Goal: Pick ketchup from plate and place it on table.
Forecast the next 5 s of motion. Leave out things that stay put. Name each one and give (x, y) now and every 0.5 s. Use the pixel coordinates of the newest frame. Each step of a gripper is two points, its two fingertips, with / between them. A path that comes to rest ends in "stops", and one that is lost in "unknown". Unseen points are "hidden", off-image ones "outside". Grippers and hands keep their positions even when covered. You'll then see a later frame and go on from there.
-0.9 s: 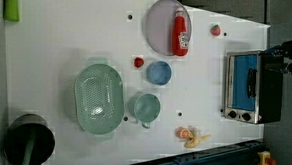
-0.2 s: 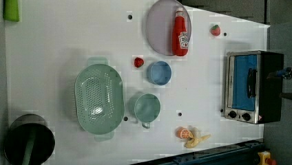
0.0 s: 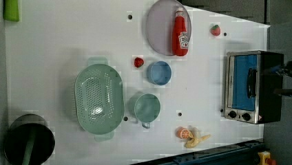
red ketchup bottle: (180, 34) (180, 34) (180, 34) (180, 34) (180, 34) (180, 34) (180, 34) (195, 35) (214, 37) (223, 47) (214, 69)
black robot gripper: (262, 72)/(274, 92) (234, 63)/(247, 79) (212, 57)/(227, 69) (199, 51)/(214, 57) (187, 43)/(202, 48) (175, 39)/(189, 43) (170, 37)/(185, 40) (184, 39)/(199, 41) (203, 41)/(218, 43) (212, 49)/(227, 52) (204, 70)/(217, 74)

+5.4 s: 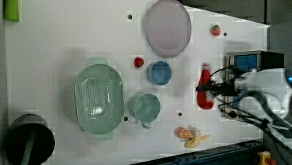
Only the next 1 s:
red ketchup bottle: (206, 88) (197, 84) (191, 82)
black robot gripper: (196, 89)/(209, 94) (192, 84)/(204, 90) (189, 82)/(202, 88)

